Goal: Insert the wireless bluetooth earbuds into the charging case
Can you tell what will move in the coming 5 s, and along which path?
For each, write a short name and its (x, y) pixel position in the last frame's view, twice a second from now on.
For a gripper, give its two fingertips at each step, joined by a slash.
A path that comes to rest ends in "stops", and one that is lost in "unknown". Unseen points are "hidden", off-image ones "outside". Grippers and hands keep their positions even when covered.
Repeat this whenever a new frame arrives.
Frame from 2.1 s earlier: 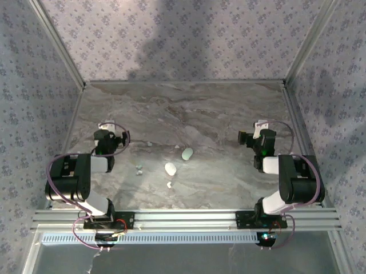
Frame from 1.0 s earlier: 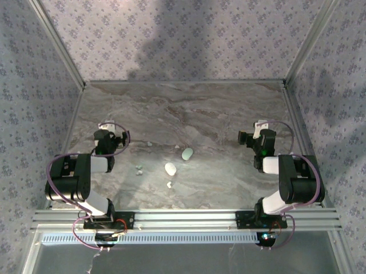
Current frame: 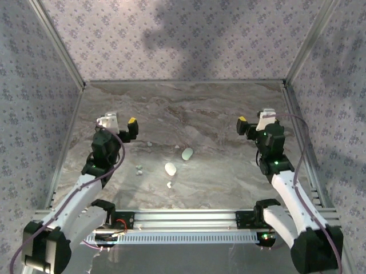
mint green charging case: (187, 154) (187, 154) (187, 154) (187, 154) (187, 154) (187, 154) (190, 159) stops
robot's left gripper: (110, 120)/(132, 119) (128, 128)/(148, 130) (128, 139)/(147, 138) (129, 141)/(147, 139) (129, 142)/(147, 139) (130, 143)/(149, 141) stops
robot's right gripper: (242, 118)/(265, 118) (247, 128)/(267, 134) (223, 142)/(240, 146) (194, 149)/(214, 148) (179, 146)/(199, 142) (186, 147)/(205, 142) (194, 150)/(212, 146) (200, 158)/(219, 153) (185, 167)/(198, 156) (188, 163)/(200, 154) (186, 164)/(198, 154)

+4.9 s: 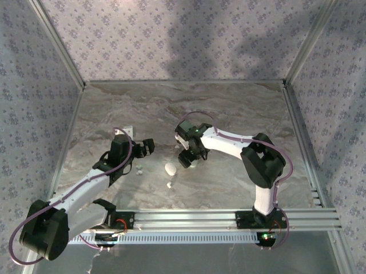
mint green charging case: (191, 162) (191, 162) (191, 162) (192, 162) (193, 162) (193, 162) (198, 159) (201, 152) (203, 151) (208, 156) (212, 158)
robot's left gripper: (132, 143)/(151, 141) (132, 143)/(151, 141) (133, 143)/(151, 141) (133, 143)/(151, 141) (133, 143)/(151, 141) (134, 143)/(152, 141) (147, 145)/(163, 144) (175, 148)/(188, 149) (186, 153)/(193, 151) (183, 151)/(191, 149) (181, 153)/(189, 151)
robot's right gripper: (186, 163)/(198, 154) (187, 163)/(197, 155) (187, 163)/(197, 156) (188, 163)/(196, 157) (189, 163)/(196, 158) (192, 163)/(198, 159) (197, 161)/(204, 158) (199, 153)/(205, 153) (200, 149)/(206, 150) (206, 158)/(214, 158) (207, 158)/(218, 156)

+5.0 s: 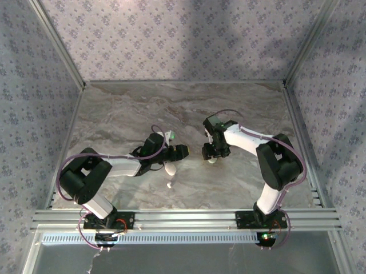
mint green charging case: (212, 158) (213, 158) (211, 154) (209, 151) (207, 150) stops
robot's left gripper: (181, 153)/(189, 151) (180, 153)/(189, 151) (184, 156)/(192, 154) (194, 155)/(201, 152) (196, 153)/(203, 150) (196, 153)/(203, 150) (196, 153)/(203, 150) (196, 153)/(203, 150) (197, 153)/(203, 150) (197, 152)/(203, 149) (194, 154)/(201, 151)
robot's right gripper: (207, 158)/(218, 156) (209, 158)/(217, 157) (208, 156)/(215, 155) (205, 148)/(211, 150) stops

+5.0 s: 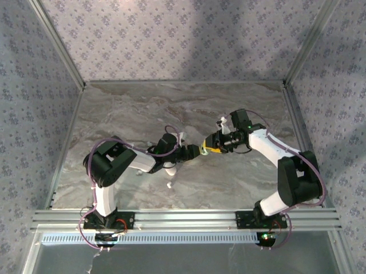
mint green charging case: (205, 150) (202, 153) (198, 156) (195, 157) (195, 157) (195, 157) (195, 157) (196, 156) stops
robot's left gripper: (194, 154)/(201, 151) (190, 153)/(197, 151) (191, 151)/(193, 151) (193, 152)/(193, 152) (196, 149)/(196, 149) (187, 146)/(194, 144) (160, 144)/(177, 147) (148, 140)/(167, 143) (148, 140)/(166, 144) (147, 140)/(166, 144) (134, 141)/(151, 138)
robot's right gripper: (203, 147)/(209, 149) (202, 149)/(207, 152) (198, 153)/(202, 156) (194, 154)/(199, 158) (196, 150)/(205, 157) (196, 151)/(211, 154) (196, 165)/(214, 160) (202, 164)/(220, 157) (206, 158)/(224, 152) (205, 155)/(223, 151) (202, 153)/(221, 150)

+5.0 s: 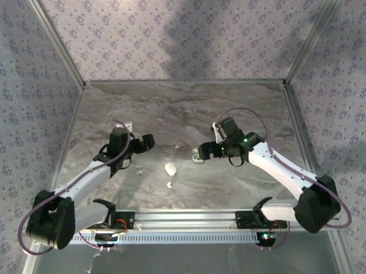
robot's left gripper: (134, 141)/(151, 138) (136, 140)/(149, 133) (144, 138)/(153, 135) (147, 143)/(155, 140) (151, 145)/(155, 144) (153, 152)/(159, 150) (153, 153)/(162, 151) (160, 154)/(169, 152) (153, 148)/(169, 146) (134, 140)/(154, 137) (118, 146)/(136, 139)
robot's right gripper: (202, 153)/(221, 150) (211, 149)/(230, 150) (215, 148)/(232, 150) (215, 148)/(229, 151) (215, 149)/(227, 151) (215, 149)/(227, 151) (215, 150)/(227, 152) (215, 150)/(227, 152) (212, 150)/(225, 152) (187, 147)/(199, 148) (166, 143)/(174, 145)

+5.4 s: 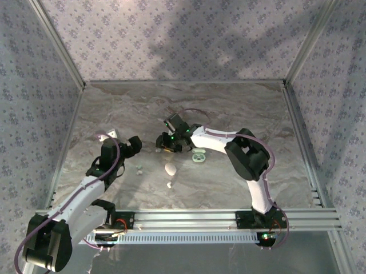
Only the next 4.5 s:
robot's left gripper: (119, 147)/(136, 139) (121, 148)/(138, 140) (122, 148)/(138, 140) (123, 148)/(139, 140) (124, 147)/(140, 140) (128, 148)/(144, 141) (139, 145)/(155, 141) (147, 145)/(162, 142) stops
robot's right gripper: (158, 146)/(164, 148) (156, 148)/(162, 150) (157, 148)/(161, 150) (157, 148)/(161, 150) (157, 148)/(160, 149) (161, 147)/(163, 147) (174, 144)/(176, 144) (192, 146)/(195, 146) (204, 150)/(207, 149) (201, 152)/(204, 151)

